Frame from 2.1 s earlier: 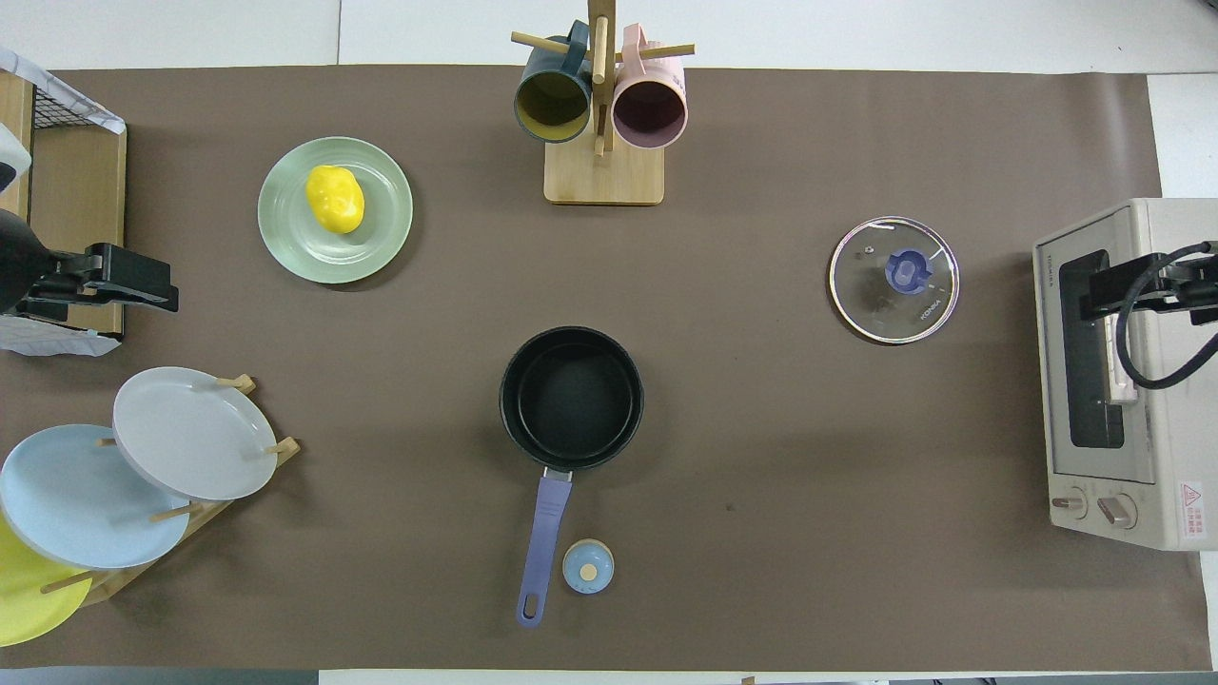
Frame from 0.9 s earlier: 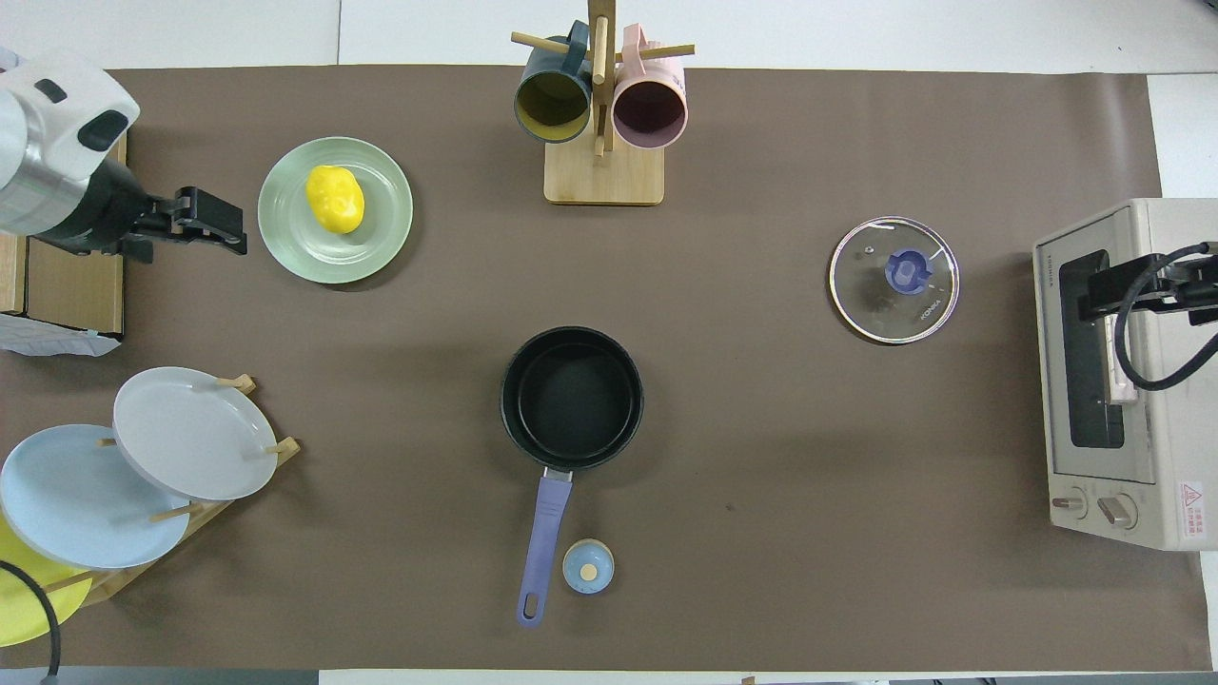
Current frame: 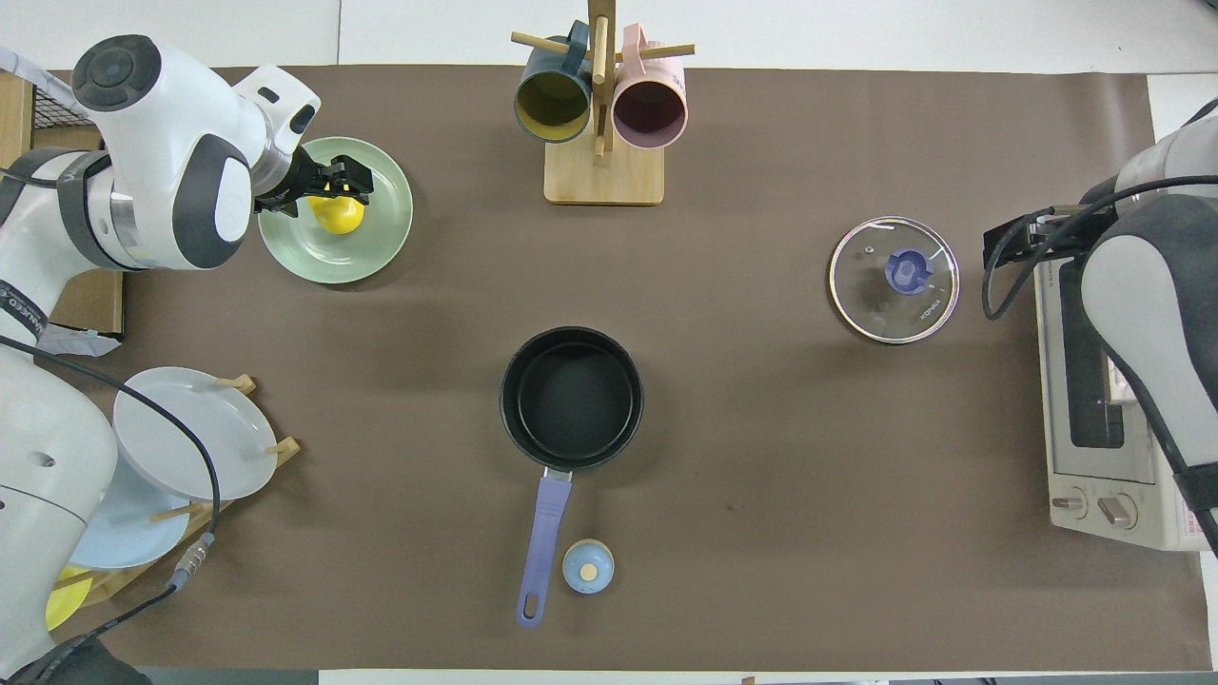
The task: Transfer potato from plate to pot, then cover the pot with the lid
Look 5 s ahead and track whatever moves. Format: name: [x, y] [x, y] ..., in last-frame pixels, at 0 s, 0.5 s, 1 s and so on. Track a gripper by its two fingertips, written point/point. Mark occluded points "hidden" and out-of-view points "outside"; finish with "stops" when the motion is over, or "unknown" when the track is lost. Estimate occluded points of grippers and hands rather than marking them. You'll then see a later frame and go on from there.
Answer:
yellow potato: [335, 198] [335, 198] [335, 198] [335, 198] [322, 207] [435, 312] [540, 381] [572, 408] [577, 418] stops
glass lid with blue knob: [893, 280] [893, 280] [893, 280] [893, 280] [893, 280] [893, 280] [893, 280] [894, 281] [878, 279] [849, 275] [825, 291]
robot's left gripper: [359, 194]/[293, 206] [357, 178]/[292, 190] [362, 178]/[298, 192] [353, 181]/[309, 191] [343, 185]/[295, 198] [458, 281]/[402, 301] [576, 356]/[526, 374] [592, 380]/[545, 395] [602, 390]/[555, 403] [597, 401]/[550, 409] [604, 397]/[536, 406]
robot's right gripper: [1073, 259]/[988, 259] [1033, 261]/[954, 262] [990, 257]/[917, 270] [949, 256]/[883, 276] [937, 252]/[875, 276] [935, 255]/[873, 278] [929, 257]/[874, 278] [921, 261]/[879, 277] [919, 249]/[876, 266] [879, 253]/[833, 268] [859, 267]/[811, 282]

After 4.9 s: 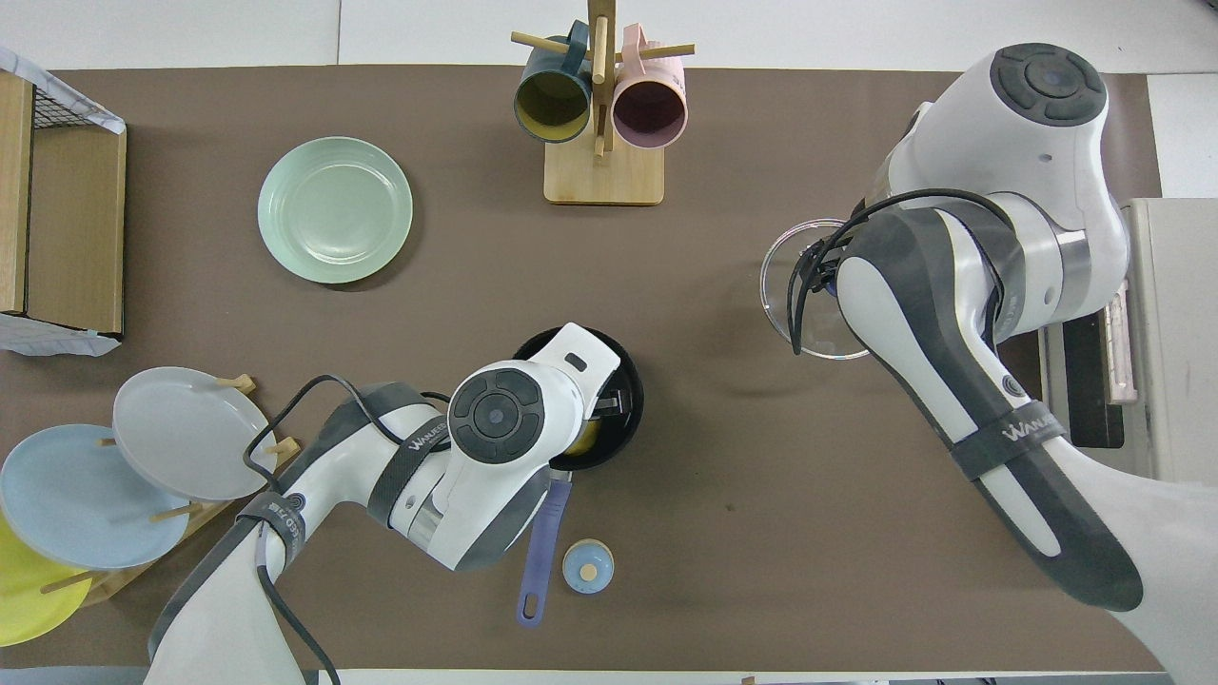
glass lid with blue knob: [832, 289] [805, 297] [692, 336] [586, 380] [564, 397] hidden hidden hidden [571, 405] stops
robot's left gripper: [607, 399]/[539, 409] [548, 363]/[471, 374] [350, 313]/[255, 324] [209, 314]/[107, 315] [167, 315]/[59, 318] [174, 311]/[69, 315] stops
robot's right gripper: [862, 266]/[814, 282] [836, 275]/[787, 288] [724, 318]/[670, 323] [617, 365]/[562, 362] [592, 387]/[538, 386] [592, 398]/[540, 401] [597, 393]/[545, 397] [605, 392]/[535, 397] [644, 345]/[563, 345] [874, 271]/[778, 272] [1072, 276]/[967, 286]

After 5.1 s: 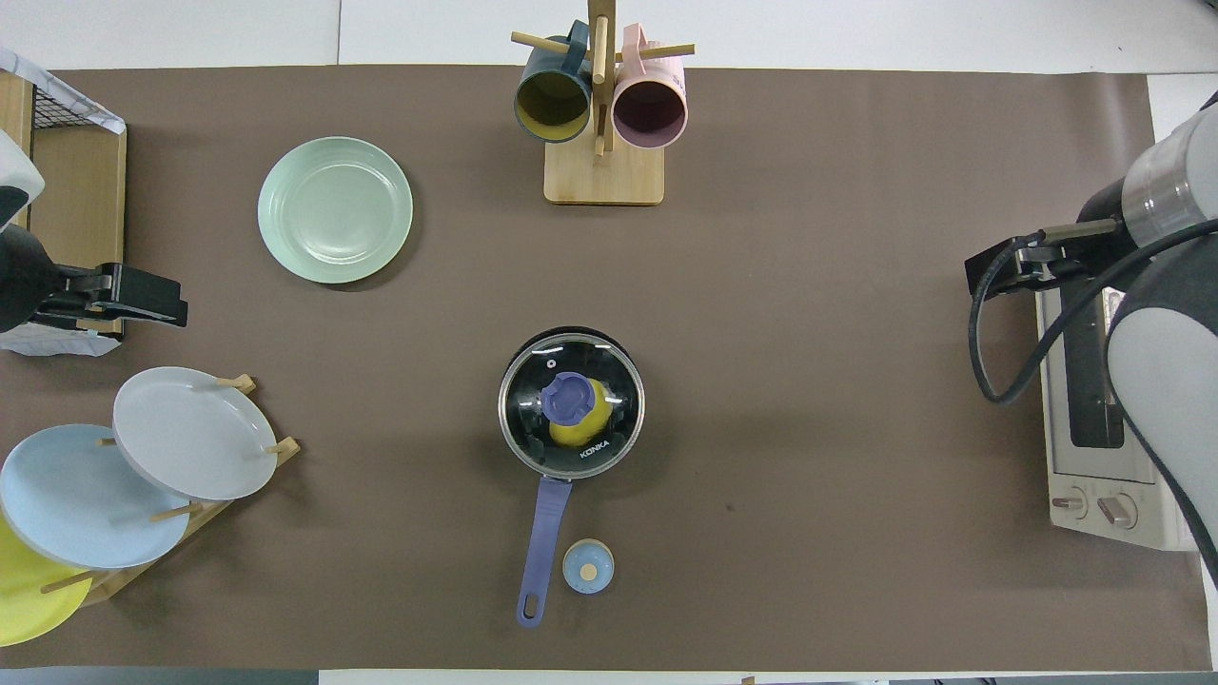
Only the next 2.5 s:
robot's right gripper: [1085, 279]/[979, 288] [1191, 301]/[1085, 302] [1156, 304]/[1052, 307] [1149, 316]/[1044, 319] [1171, 318]/[1064, 320] [1193, 335]/[1086, 335]

